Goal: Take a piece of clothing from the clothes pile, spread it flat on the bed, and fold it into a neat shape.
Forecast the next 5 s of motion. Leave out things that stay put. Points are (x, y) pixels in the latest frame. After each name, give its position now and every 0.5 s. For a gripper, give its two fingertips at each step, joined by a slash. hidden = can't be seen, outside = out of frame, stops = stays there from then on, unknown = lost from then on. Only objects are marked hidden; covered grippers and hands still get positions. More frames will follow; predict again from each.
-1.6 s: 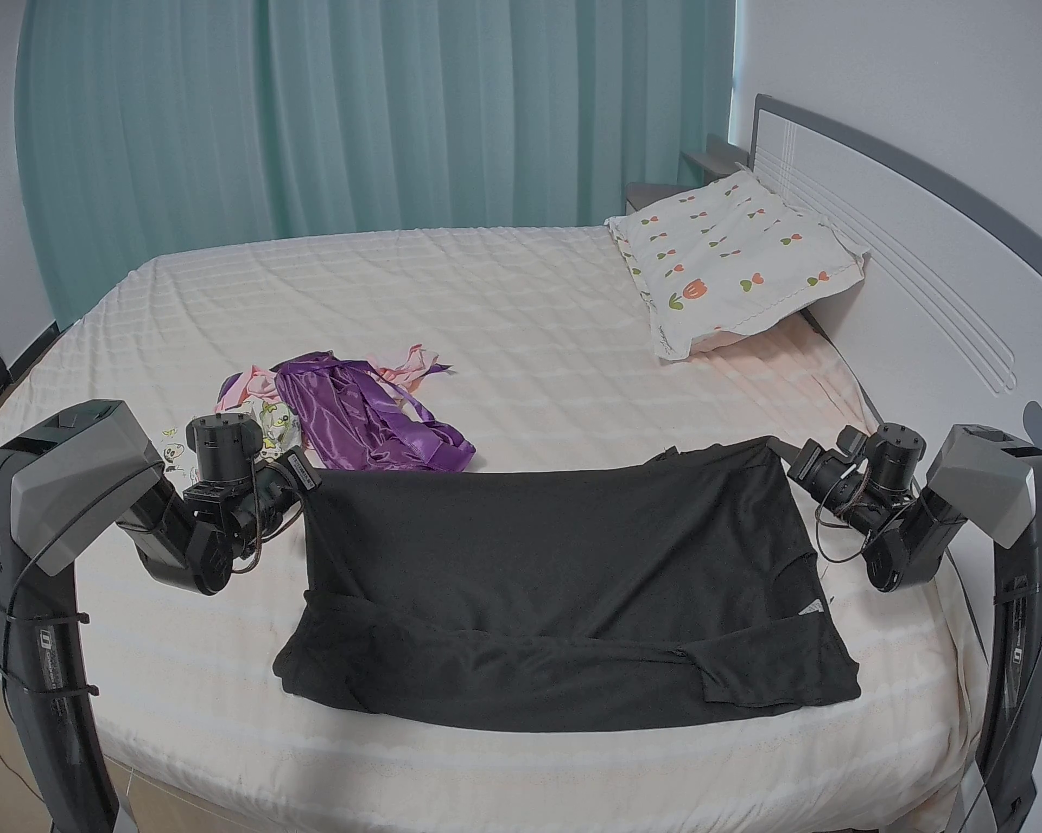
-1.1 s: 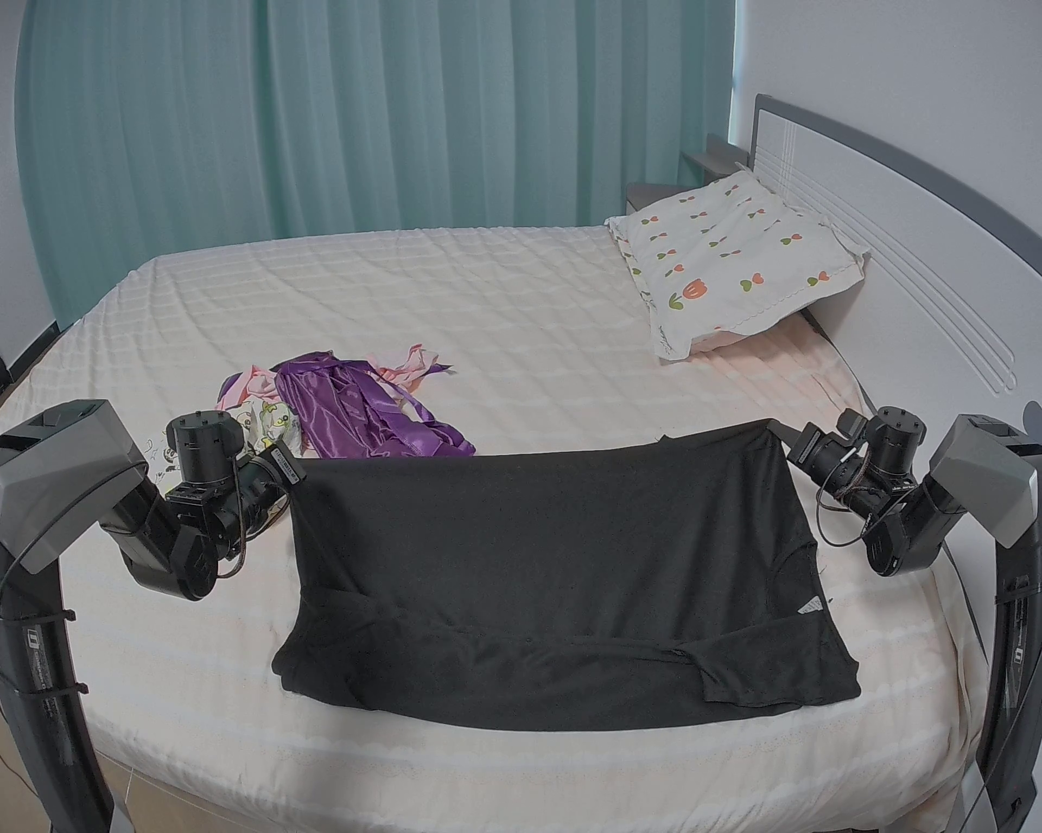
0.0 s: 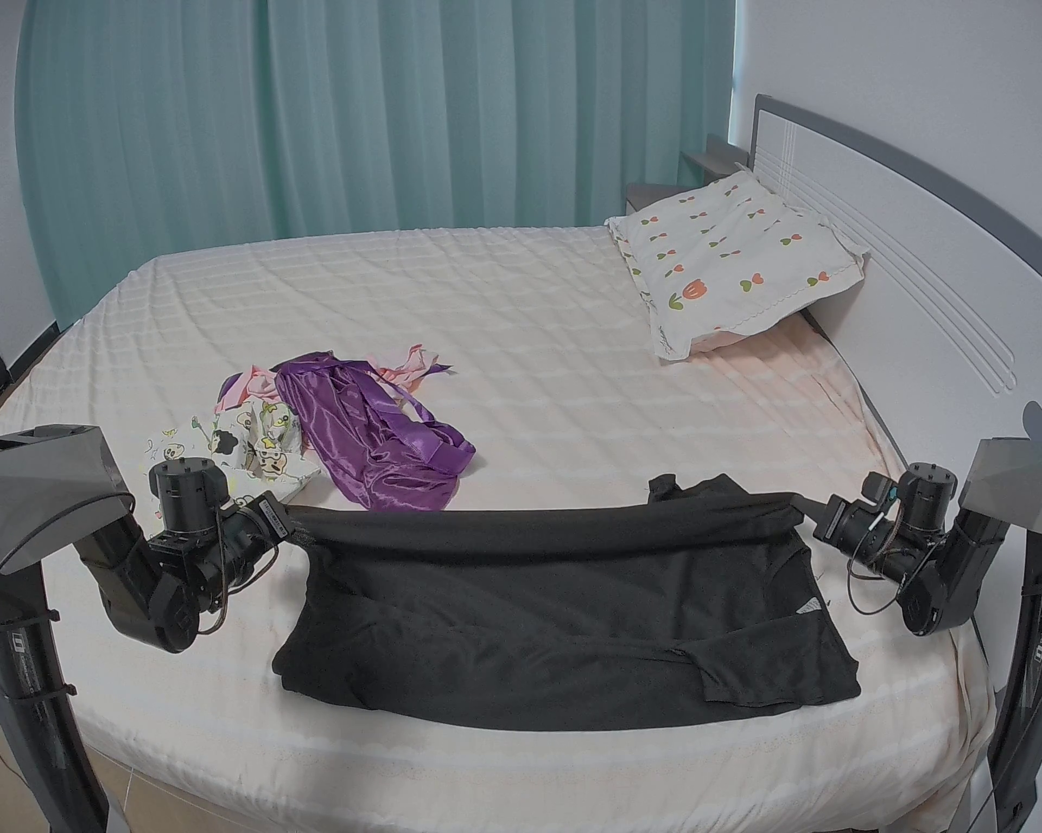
black T-shirt: (567, 610) (567, 619) (568, 629) (568, 636) (568, 636) (568, 634) (568, 619) (581, 613) (603, 615) (615, 617) (615, 618)
robot's left gripper: (276, 510)/(279, 508) (274, 559)/(277, 557) (281, 594)/(284, 593) (280, 597)/(283, 596) (247, 612)/(295, 578) (240, 609)/(266, 553) (252, 631)/(278, 576) (251, 632)/(276, 577) (271, 631)/(299, 578) (314, 640)/(360, 604) (344, 645)/(393, 620)
robot's right gripper: (798, 497)/(800, 498) (804, 585)/(806, 586) (813, 595)/(815, 596) (820, 611)/(823, 612) (814, 581)/(848, 596) (831, 537)/(853, 577) (822, 543)/(846, 584) (823, 542)/(848, 582) (825, 539)/(849, 579) (821, 542)/(846, 582) (818, 545)/(843, 585)

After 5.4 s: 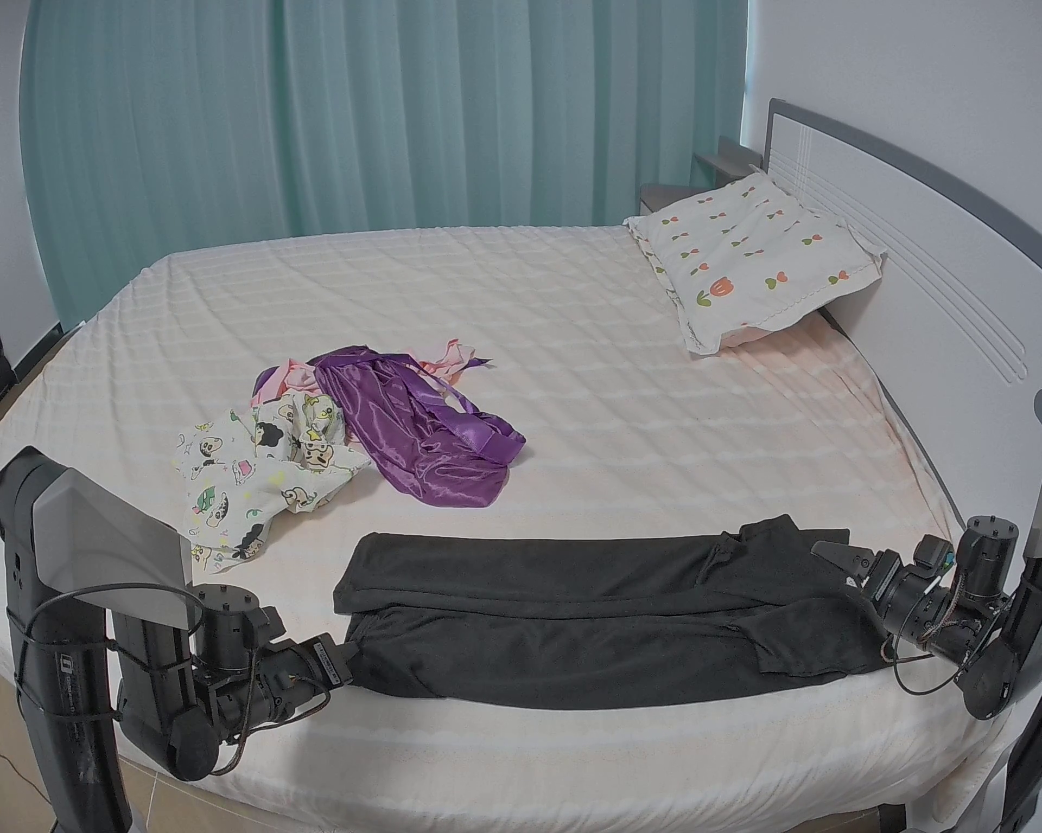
robot's left gripper: (353, 647)/(356, 646) (337, 662)/(341, 661) (303, 655)/(356, 631) (308, 616)/(355, 572) (325, 603)/(366, 550) (328, 613)/(373, 560) (340, 604)/(371, 569) (348, 572)/(350, 569) (348, 553)/(350, 550) (344, 535)/(346, 532) (343, 535)/(345, 531)
robot's right gripper: (818, 546)/(843, 586) (817, 547)/(843, 587) (817, 548)/(842, 588) (816, 549)/(841, 589) (811, 556)/(837, 596) (808, 562)/(834, 601) (800, 566)/(829, 605) (812, 547)/(843, 588) (794, 527)/(818, 584) (773, 549)/(800, 603) (774, 559)/(803, 612)

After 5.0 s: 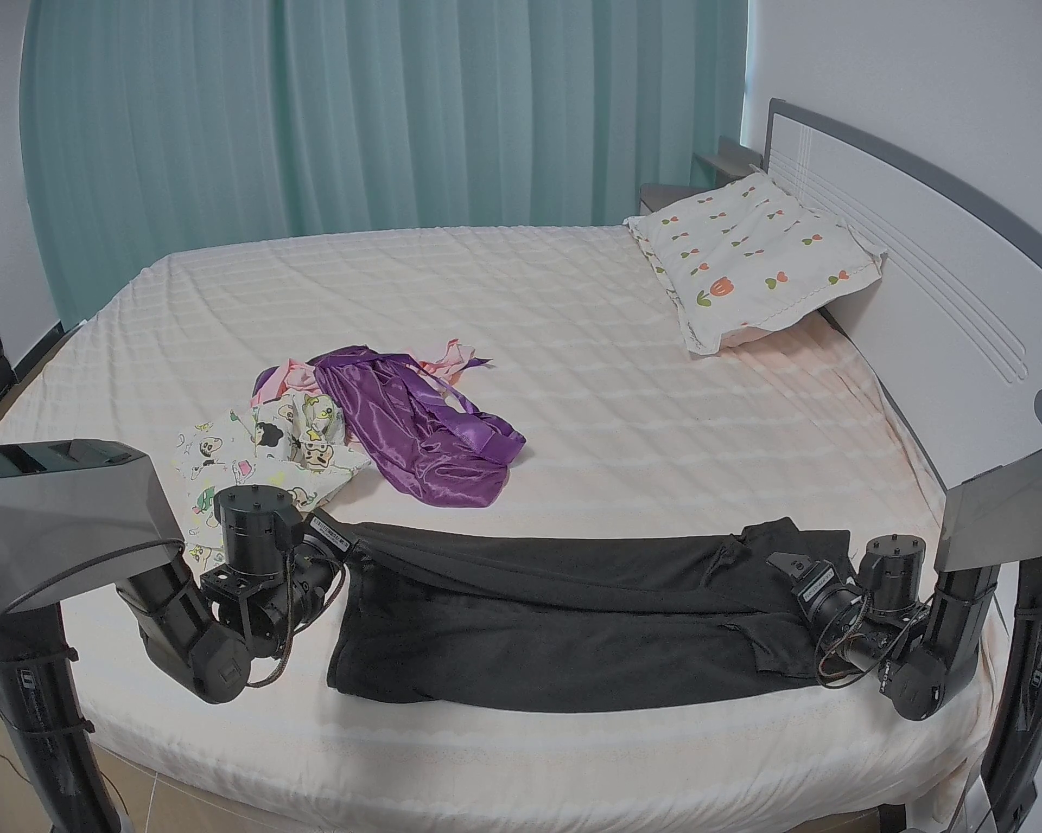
robot's left gripper: (343, 535)/(345, 531) (339, 532)/(342, 529) (338, 531)/(341, 528) (338, 531)/(340, 528) (337, 533)/(339, 529) (335, 532)/(337, 528) (334, 520)/(336, 516) (335, 523)/(337, 519) (335, 524)/(337, 521) (333, 525)/(334, 521) (318, 521)/(320, 518)
robot's right gripper: (774, 559)/(803, 612) (779, 569)/(795, 597) (791, 570)/(792, 573) (810, 547)/(822, 576) (804, 543)/(829, 599) (803, 559)/(830, 613) (827, 529)/(852, 584) (819, 549)/(852, 590) (807, 547)/(840, 578) (833, 562)/(835, 564) (852, 528)/(854, 530)

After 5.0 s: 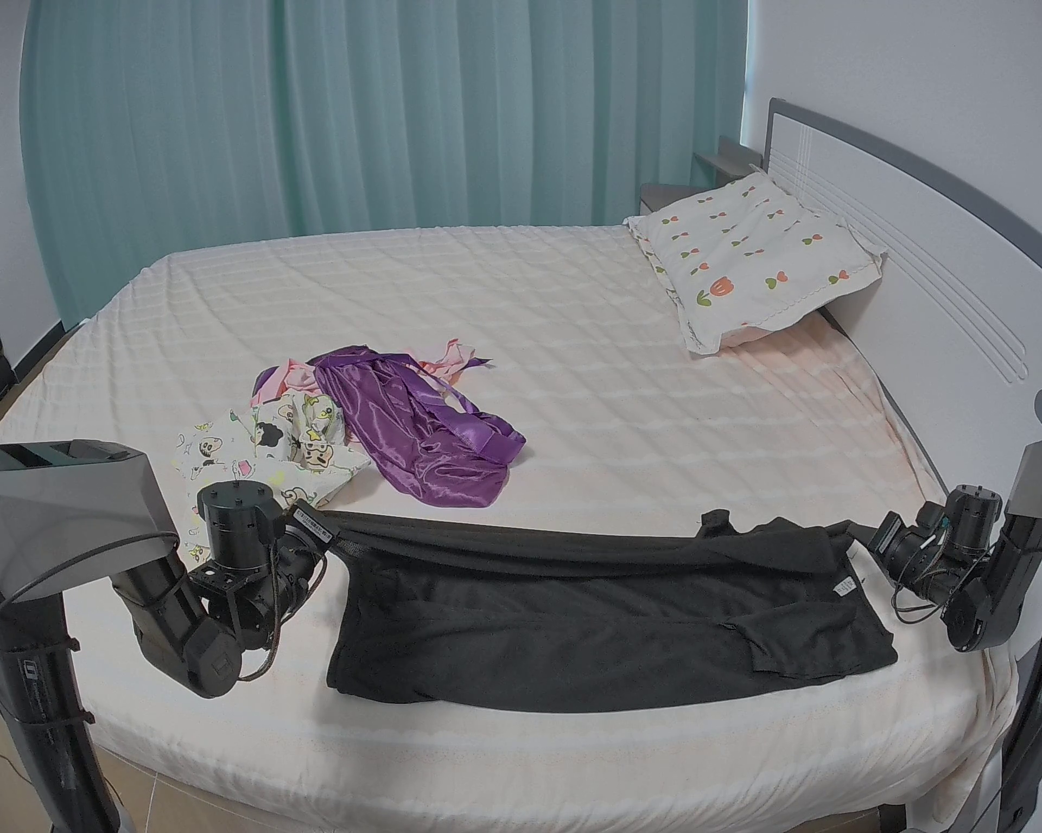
robot's left gripper: (318, 521)/(320, 518) (319, 518)/(322, 515) (320, 502)/(322, 500) (319, 547)/(322, 545) (327, 597)/(330, 595) (308, 627)/(362, 586) (281, 588)/(327, 537) (301, 593)/(335, 533) (305, 603)/(341, 543) stops
robot's right gripper: (852, 528)/(854, 530) (857, 507)/(858, 509) (876, 505)/(877, 507) (877, 528)/(878, 531) (871, 563)/(872, 564) (851, 563)/(878, 591) (840, 518)/(870, 550) (789, 522)/(823, 555) (784, 541)/(818, 570) (811, 558)/(813, 560) (823, 564)/(825, 565)

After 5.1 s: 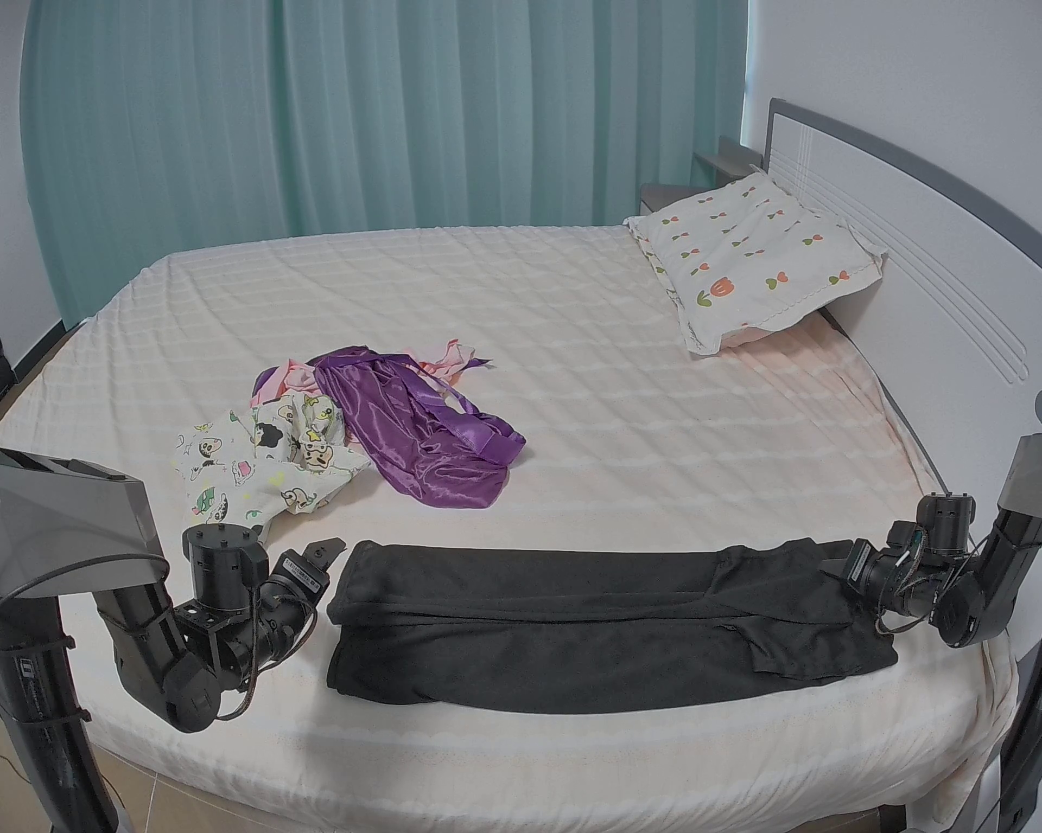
robot's left gripper: (307, 604)/(342, 545) (306, 594)/(342, 535) (327, 562)/(372, 519) (340, 550)/(386, 511) (357, 548)/(388, 522) (355, 536)/(357, 534) (343, 531)/(345, 529) stops
robot's right gripper: (823, 564)/(826, 566) (821, 526)/(857, 560) (828, 517)/(864, 553) (826, 521)/(862, 556) (823, 524)/(860, 558) (824, 523)/(860, 558) (834, 516)/(869, 552) (832, 526)/(867, 562) (840, 542)/(844, 546) (849, 524)/(850, 526) (852, 525)/(854, 527)

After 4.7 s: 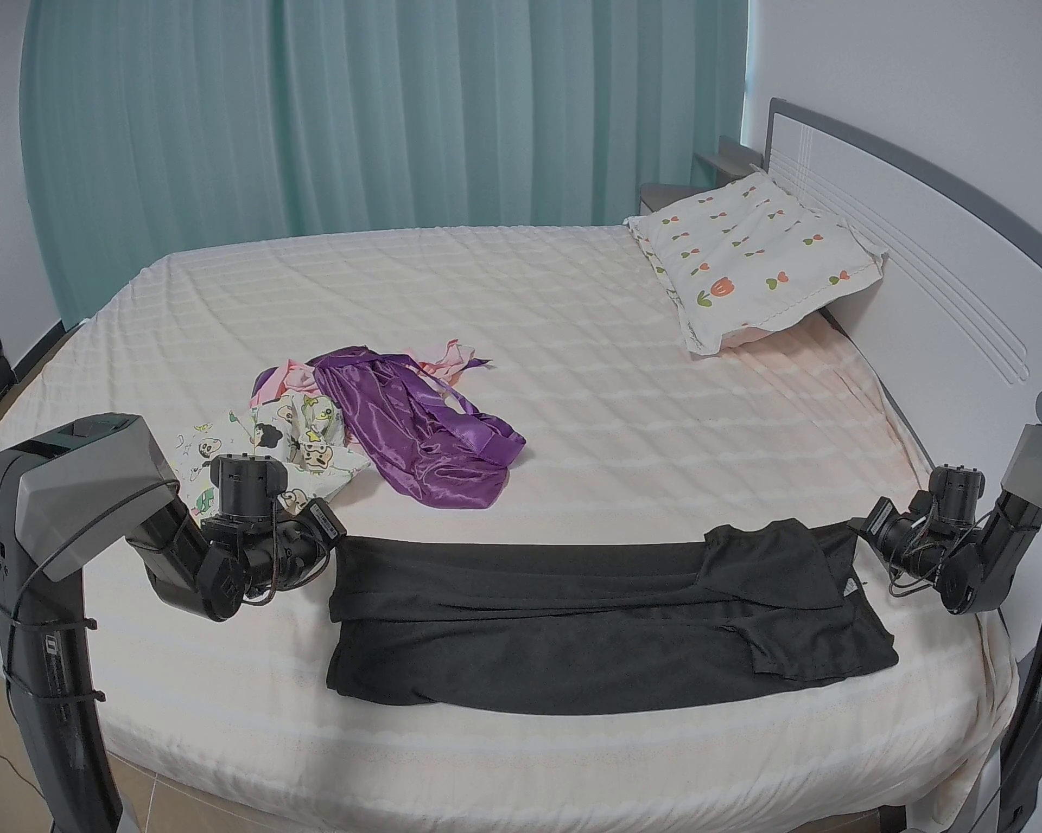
black T-shirt: (609, 620) (609, 621) (609, 622) (609, 622) (609, 622) (609, 622) (609, 623) (608, 625) (577, 625) (506, 628) (443, 629)
robot's left gripper: (338, 533)/(341, 531) (332, 547)/(348, 531) (316, 547)/(359, 499) (317, 571)/(373, 541) (341, 588)/(403, 571) (345, 602)/(408, 589) (365, 608)/(427, 598) (378, 606)/(384, 605) (326, 586)/(332, 584) (226, 560)/(230, 557) (150, 539)/(153, 534)
robot's right gripper: (852, 522)/(854, 524) (850, 523)/(856, 531) (851, 494)/(879, 538) (858, 556)/(886, 603) (859, 563)/(885, 609) stops

